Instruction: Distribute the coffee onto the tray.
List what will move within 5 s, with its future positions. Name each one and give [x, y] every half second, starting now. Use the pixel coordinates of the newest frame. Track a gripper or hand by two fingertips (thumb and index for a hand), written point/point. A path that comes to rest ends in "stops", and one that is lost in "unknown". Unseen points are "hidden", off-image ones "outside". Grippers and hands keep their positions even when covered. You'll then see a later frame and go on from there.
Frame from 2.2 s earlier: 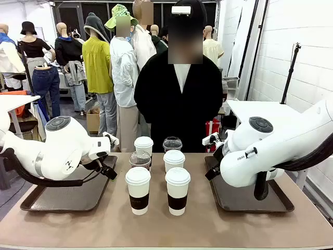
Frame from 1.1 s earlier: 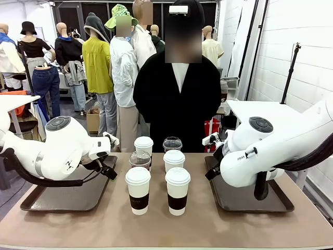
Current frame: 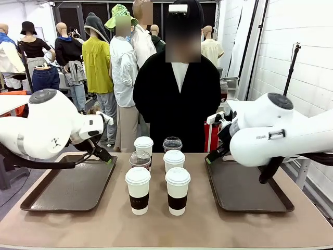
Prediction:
white lidded paper coffee cup: [138, 191] [138, 191] [138, 191] [138, 191] [138, 191] [138, 191] [138, 191] [138, 191] [138, 191] [131, 187] [113, 172]
hand on the left: outside outside outside outside outside outside [120, 134]/[112, 134] [130, 145]/[119, 150] [143, 160]/[129, 170] [142, 164]/[124, 175] [123, 151]/[103, 157]
robot's left gripper: [110, 162]/[95, 153] [107, 157]/[91, 148] [108, 154]/[94, 143] [109, 148]/[98, 139] [110, 143]/[99, 135] stops
robot's right gripper: [224, 152]/[208, 161] [226, 149]/[212, 158] [227, 143]/[213, 152] [228, 135]/[218, 144] [226, 137]/[217, 145] [227, 136]/[218, 145] [227, 136]/[218, 145] [227, 136]/[218, 145] [227, 136]/[218, 145] [227, 136]/[218, 145] [230, 129]/[222, 137]

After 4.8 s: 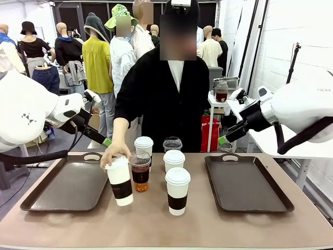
white lidded paper coffee cup: [120, 181] [104, 158] [59, 162] [48, 171] stops
hand on the left: [130, 158]/[110, 165] [113, 140]/[94, 144] [71, 143]/[50, 145] [60, 150]/[37, 155] [64, 149]/[39, 153] [99, 144]/[85, 140] [124, 147]/[117, 147] [142, 148]/[137, 153] [144, 149]/[139, 153] [140, 147]/[136, 152] [137, 148]/[132, 152]
robot's right gripper: [229, 132]/[220, 140] [233, 127]/[229, 136] [233, 129]/[233, 140] [230, 135]/[232, 145] [231, 135]/[232, 145] [222, 140]/[223, 150] [212, 142]/[213, 151] [211, 147]/[212, 155] [211, 147]/[212, 155] [204, 149]/[205, 157] [198, 150]/[199, 159]

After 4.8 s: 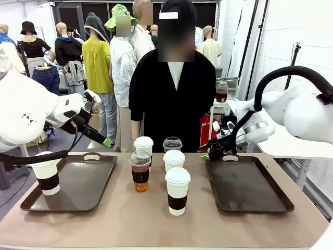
white lidded paper coffee cup: [144, 155] [144, 155] [144, 155] [144, 155] [144, 155] [141, 151] [133, 143] [113, 137] [82, 144] [63, 156] [61, 160]
hand on the left: [138, 147]/[134, 152] [135, 149]/[129, 153] [129, 139]/[124, 145] [138, 128]/[130, 135] [155, 137]/[143, 140] [151, 137]/[138, 140] [143, 128]/[128, 132] [123, 121]/[107, 123] [91, 127]/[74, 129] [73, 139]/[53, 142] [70, 144]/[47, 144]
robot's right gripper: [200, 150]/[201, 159] [194, 151]/[195, 159] [192, 151]/[194, 159] [191, 151]/[193, 160] [183, 153]/[186, 161] [180, 152]/[183, 160] [179, 153]/[182, 161] [177, 152]/[179, 160] [174, 152]/[176, 160] [170, 152]/[172, 160] [169, 154]/[172, 161]

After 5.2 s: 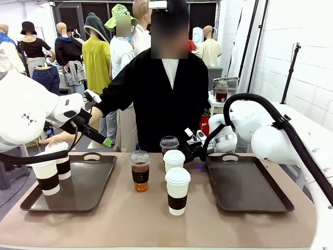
clear plastic iced coffee cup: [170, 154] [171, 155] [172, 151] [175, 146] [180, 139] [198, 136] [215, 142] [223, 153] [223, 156] stops
hand on the left: [70, 145]/[43, 143] [152, 141]/[147, 145] [153, 148]/[150, 152] [152, 151]/[148, 156] [150, 153]/[147, 158] [148, 153]/[144, 158] [144, 152]/[139, 157] [140, 149]/[135, 155] [131, 117]/[127, 126] [171, 150]/[167, 158] [186, 167]/[180, 182]
robot's right gripper: [169, 155]/[172, 162] [167, 156]/[171, 163] [166, 158]/[169, 163] [168, 155]/[171, 160] [178, 141]/[180, 146] [195, 140]/[196, 145] [212, 146]/[213, 151] [220, 156]/[221, 162] [220, 158]/[220, 165] stops

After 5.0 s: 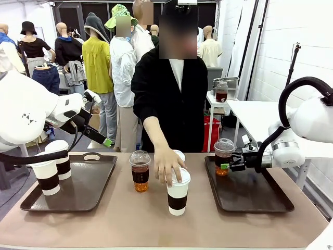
white lidded paper coffee cup: [177, 191] [177, 191] [160, 164] [142, 137] [114, 130] [82, 134] [71, 149] stops
hand on the left: [186, 167]/[180, 182] [184, 166]/[178, 182] [166, 140]/[158, 153] [147, 116]/[136, 125] [120, 112]/[106, 117] [92, 117]/[77, 120] [80, 134]/[62, 135] [92, 135]/[79, 135] [129, 143]/[123, 146] [152, 147]/[148, 153] [149, 148]/[145, 154]
robot's right gripper: [221, 158]/[221, 166] [226, 161]/[225, 168] [234, 165]/[233, 172] [236, 165]/[234, 173] [236, 166]/[234, 173] [237, 167]/[235, 174] [227, 167]/[226, 175] [218, 170]/[217, 178] [215, 170]/[216, 180] [212, 169]/[214, 180] [211, 170]/[213, 180]

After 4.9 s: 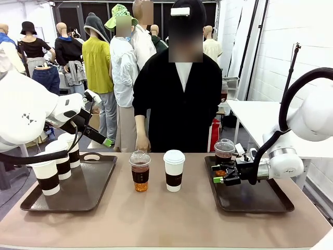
white lidded paper coffee cup: [174, 170] [174, 170] [174, 170] [174, 170] [174, 170] [176, 159] [173, 130] [163, 128] [136, 131] [110, 141] [93, 149]
hand on the left: [149, 147]/[145, 153] [147, 151]/[143, 156] [140, 149]/[136, 155] [135, 148]/[131, 155] [134, 147]/[129, 153] [136, 141]/[133, 147] [161, 108]/[155, 117] [168, 113]/[160, 122] [144, 116]/[131, 120] [119, 125]/[105, 125] [103, 132]/[88, 130]
hand on the right: outside outside [198, 140]/[201, 145] [178, 151]/[189, 163] [168, 168]/[182, 175] [170, 158]/[182, 164] [167, 129]/[176, 135] [160, 125]/[165, 131] [169, 131]/[170, 136] [188, 143]/[190, 148] [199, 151]/[203, 156]
robot's right gripper: [212, 170]/[213, 180] [211, 170]/[213, 180] [211, 170]/[213, 180] [211, 170]/[213, 180] [211, 170]/[213, 180] [211, 170]/[213, 180] [211, 170]/[213, 180] [211, 170]/[213, 180] [211, 171]/[212, 181] [202, 174]/[203, 184] [191, 176]/[192, 186]

